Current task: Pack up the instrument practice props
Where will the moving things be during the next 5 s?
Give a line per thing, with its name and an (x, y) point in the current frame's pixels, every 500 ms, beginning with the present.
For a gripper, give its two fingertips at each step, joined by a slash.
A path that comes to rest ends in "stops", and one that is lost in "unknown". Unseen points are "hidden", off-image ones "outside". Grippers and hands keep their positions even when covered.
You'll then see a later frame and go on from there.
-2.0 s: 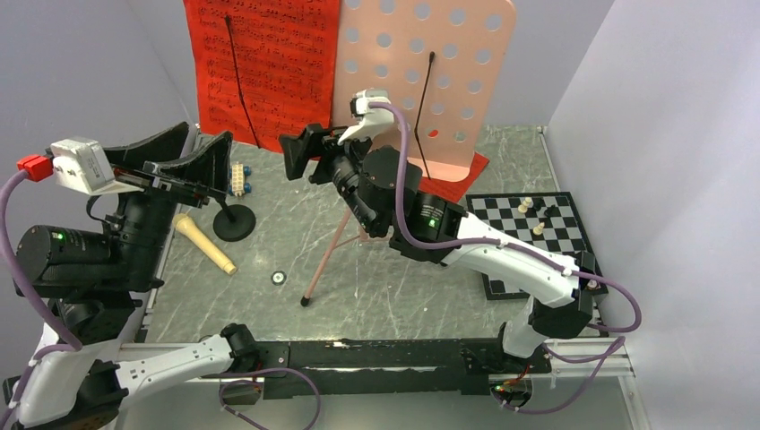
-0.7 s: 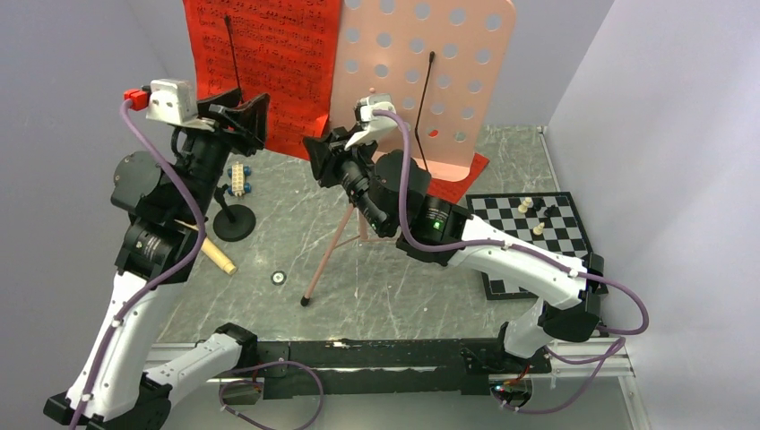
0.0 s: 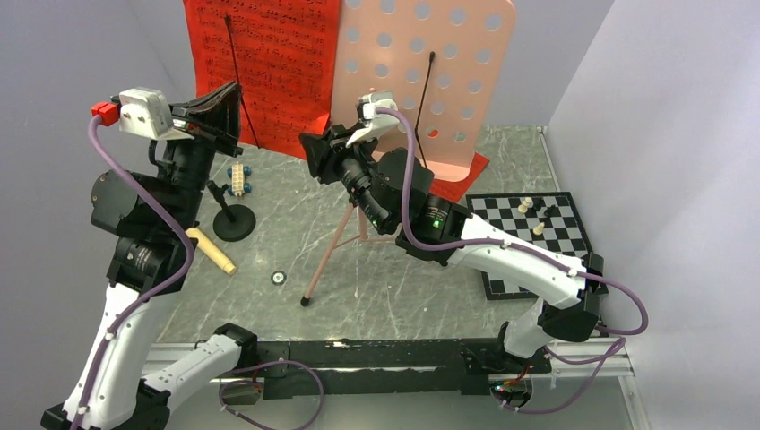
red sheet of music: (264, 68) (264, 68) (259, 69) (255, 69) (360, 85) (386, 161) (378, 261) (448, 248) (448, 186) (436, 146) (432, 154)
robot's left gripper: (237, 82)/(239, 82) (241, 82)/(251, 84) (250, 89)/(250, 89) (247, 93)/(247, 93) (244, 94)/(244, 94) (227, 98)/(260, 103) (192, 147)/(233, 151) (223, 185)/(254, 184) (239, 217)/(265, 214) (255, 238)/(278, 232) (271, 246)/(293, 239)
robot's right gripper: (302, 133)/(314, 130) (299, 131)/(314, 128) (304, 130)/(311, 128) (313, 130)/(313, 130) (393, 154)/(393, 153) (417, 244)/(418, 244) (453, 241)/(453, 240) (485, 202)/(485, 202) (492, 150)/(492, 150) (460, 116)/(460, 116) (455, 170)/(456, 171)

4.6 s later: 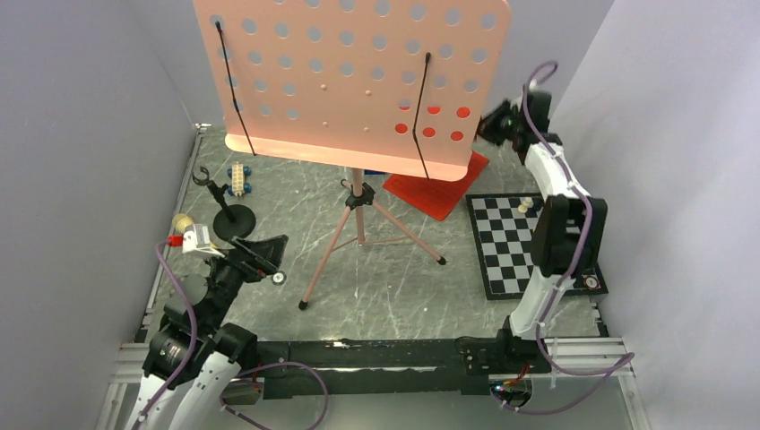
red sheet of music: (432, 138) (432, 161) (431, 179) stops
pink perforated music stand: (354, 101) (354, 101) (354, 101) (354, 101) (354, 101) (354, 101) (354, 101) (347, 104) (333, 113) (355, 117) (349, 121)
robot's left gripper: (261, 242)/(284, 235) (272, 246)/(293, 239) (278, 255)/(299, 247) (279, 254)/(301, 246) (280, 245)/(304, 240) (300, 237)/(323, 241) (314, 244)/(339, 253) (318, 230)/(338, 236) (326, 225)/(333, 229) (339, 219)/(345, 224) (316, 213)/(341, 222)
robot's right gripper: (467, 128)/(467, 128) (455, 162)/(455, 162) (450, 194)/(454, 199) (451, 162)/(469, 178) (433, 197)/(457, 205) (405, 233)/(429, 225) (394, 233)/(418, 222) (391, 248)/(406, 239) (387, 266)/(388, 265) (394, 272)/(396, 271) (377, 282)/(402, 267)

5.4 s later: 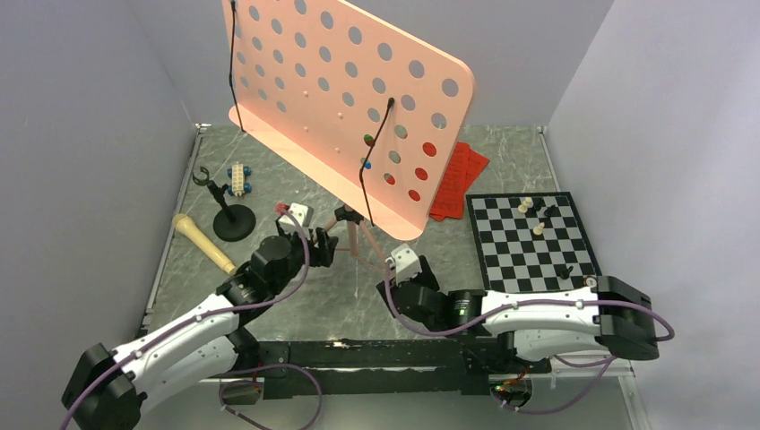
pink perforated music stand: (349, 121) (344, 119) (333, 120) (331, 128) stops
robot's left gripper: (312, 230)/(336, 237) (315, 231)/(328, 236) (311, 224)/(323, 230) (301, 213)/(327, 220) (312, 201)/(336, 215) (322, 164)/(347, 180) (340, 166)/(348, 171) stops
robot's right gripper: (387, 290)/(412, 274) (389, 291)/(394, 288) (382, 289)/(387, 286) (370, 302)/(396, 286) (390, 222)/(415, 219) (367, 205)/(380, 204) (352, 204)/(356, 204) (350, 204)/(350, 204) (351, 207)/(352, 206) (359, 212)/(360, 212) (372, 210)/(397, 188)

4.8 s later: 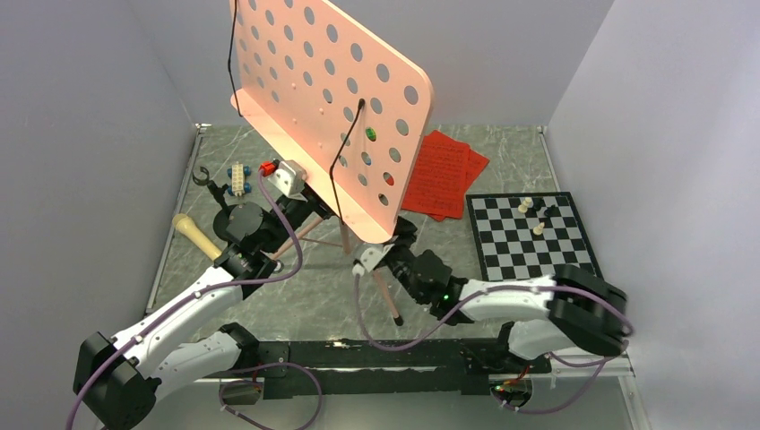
robot's right gripper: (371, 225)/(384, 209) (375, 183)/(403, 172) (353, 200)/(364, 209) (352, 202)/(354, 206) (352, 202)/(353, 202) (353, 207)/(353, 207) (359, 210)/(359, 209) (358, 208)/(358, 208) (381, 209)/(417, 188) (366, 215)/(396, 200) (369, 188)/(398, 176)

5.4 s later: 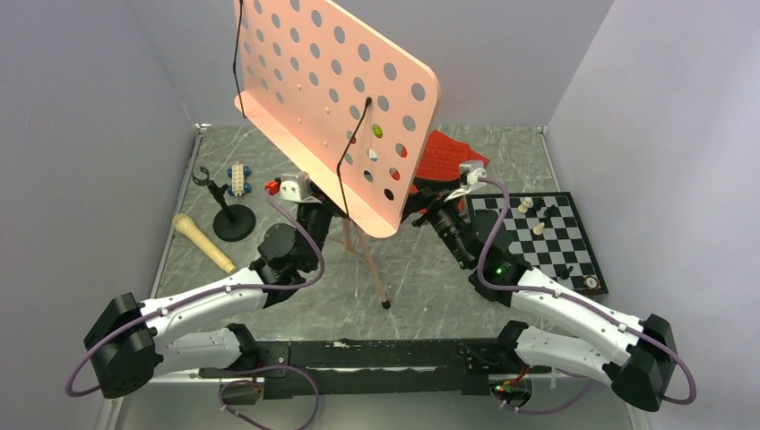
pink perforated music stand: (336, 124) (342, 125) (343, 126) (341, 126) (339, 125) (348, 124) (389, 128) (411, 134) (421, 138) (420, 142) (417, 143)
robot's left gripper: (345, 173)/(353, 174) (337, 185)/(356, 184) (314, 222)/(347, 222) (288, 242)/(321, 239) (285, 245)/(317, 241) (286, 246)/(319, 243) (303, 228)/(336, 238) (362, 216)/(385, 242) (396, 217)/(410, 242) (394, 215)/(407, 242) (409, 208)/(424, 237)
robot's right gripper: (382, 187)/(412, 178) (364, 199)/(395, 186) (348, 182)/(381, 168) (328, 174)/(364, 163) (329, 161)/(360, 153) (335, 158)/(341, 156) (364, 168)/(369, 163) (374, 187)/(377, 181) (381, 197)/(384, 191) stops

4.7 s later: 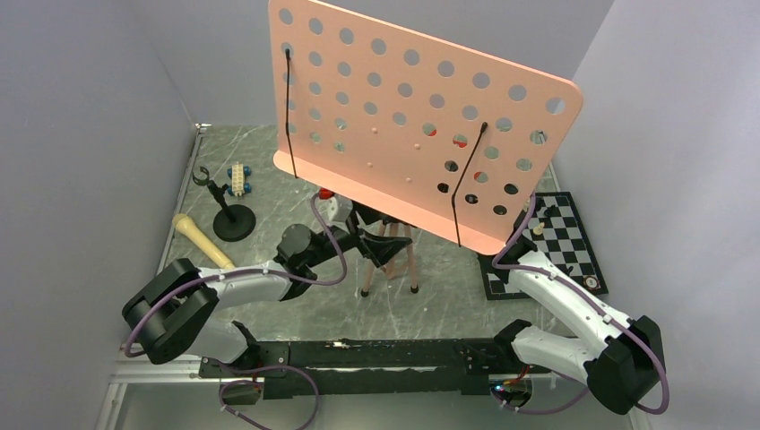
pink perforated music stand: (418, 144) (417, 142) (412, 145) (412, 148) (418, 152) (415, 156) (393, 136) (365, 108) (350, 111) (350, 138) (349, 158)
robot's left gripper: (399, 211)/(412, 240) (411, 213)/(421, 230) (405, 223)/(419, 247) (399, 244)/(411, 266) (404, 254)/(412, 268) (398, 255)/(409, 268) (392, 253)/(405, 266) (369, 244)/(384, 255) (355, 247)/(373, 256) (358, 264)/(375, 271) (356, 267)/(373, 271)
robot's right gripper: (380, 202)/(382, 195) (380, 201)/(383, 194) (376, 206)/(378, 199) (374, 217)/(375, 210) (379, 220)/(380, 212) (377, 225)/(379, 215) (374, 215)/(374, 212) (348, 196)/(349, 191) (336, 178)/(337, 178) (340, 200)/(342, 201) (341, 206)/(343, 208)

